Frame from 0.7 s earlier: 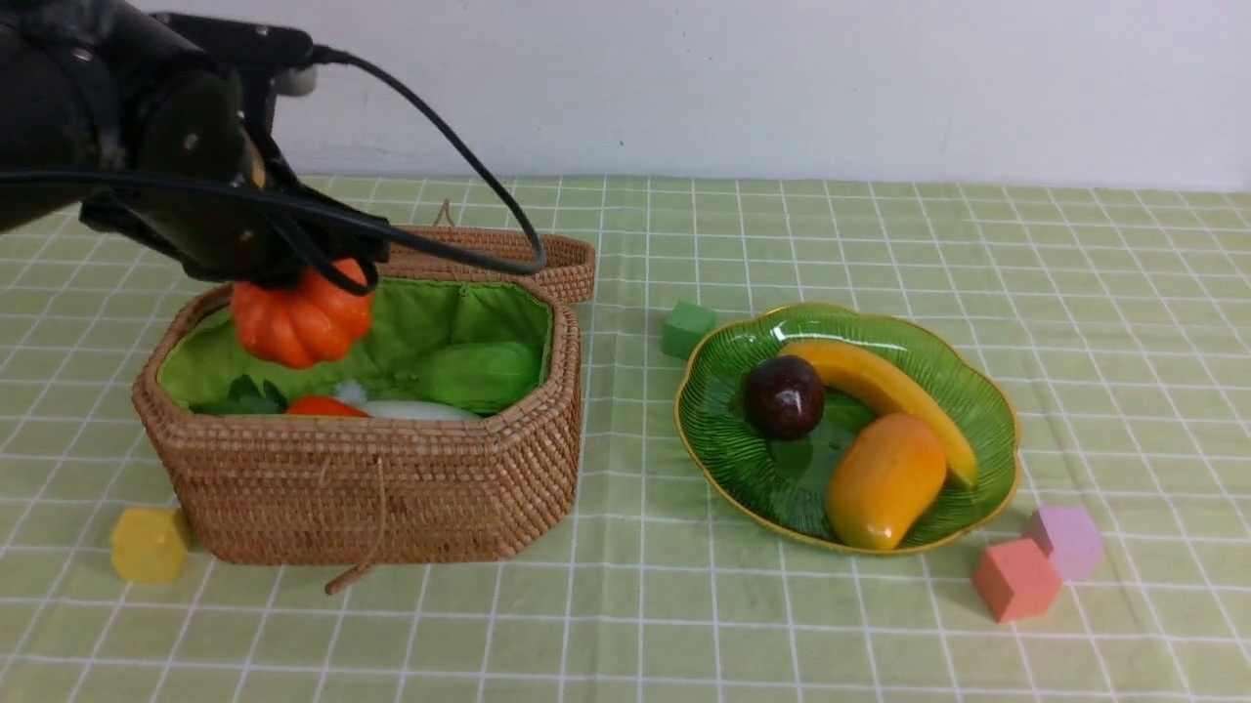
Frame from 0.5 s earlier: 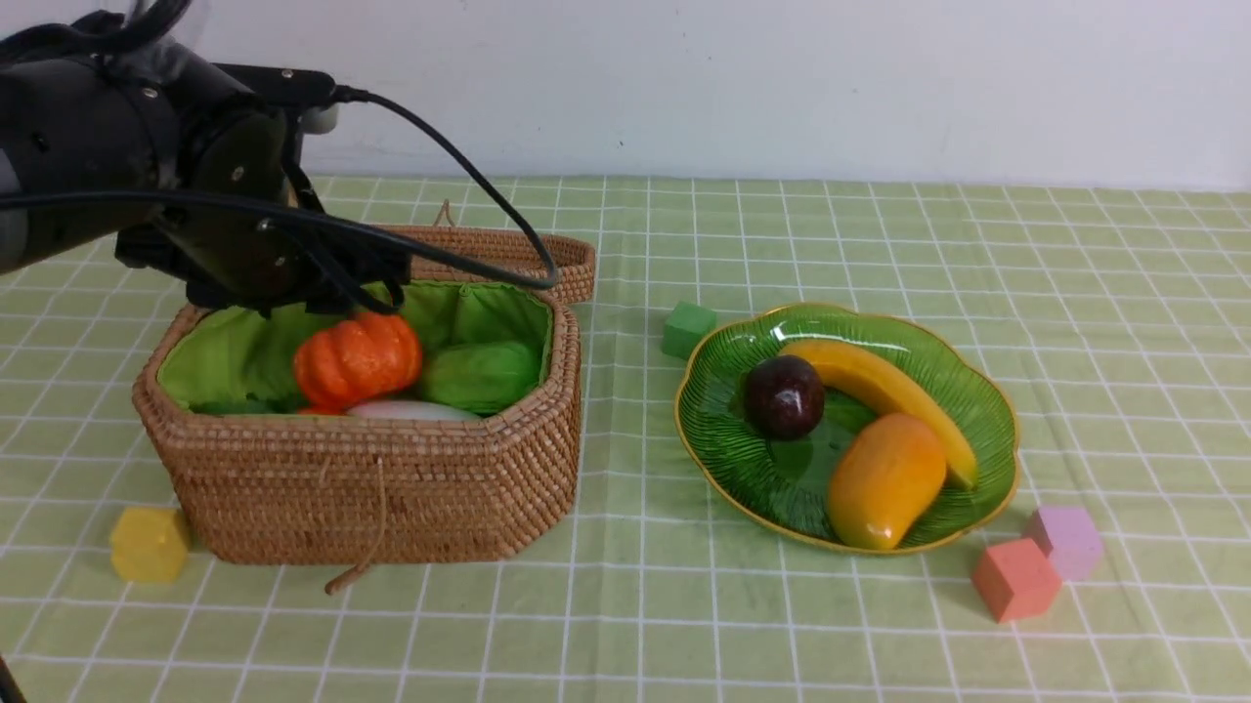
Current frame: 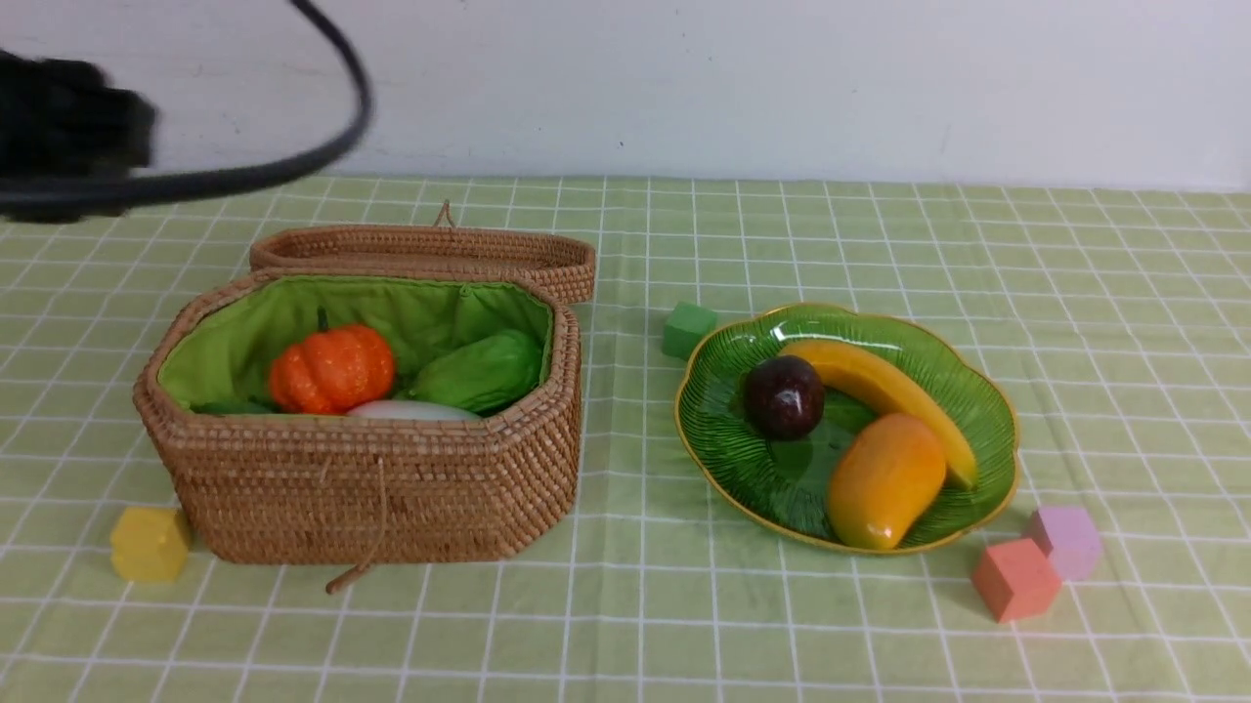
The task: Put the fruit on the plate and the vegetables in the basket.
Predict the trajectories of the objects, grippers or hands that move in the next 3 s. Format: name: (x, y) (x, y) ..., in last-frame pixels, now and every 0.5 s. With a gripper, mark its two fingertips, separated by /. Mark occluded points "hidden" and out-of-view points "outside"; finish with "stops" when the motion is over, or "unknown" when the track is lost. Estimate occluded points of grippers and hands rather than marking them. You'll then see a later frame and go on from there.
robot's left gripper: outside/(89, 193) outside outside outside outside outside outside

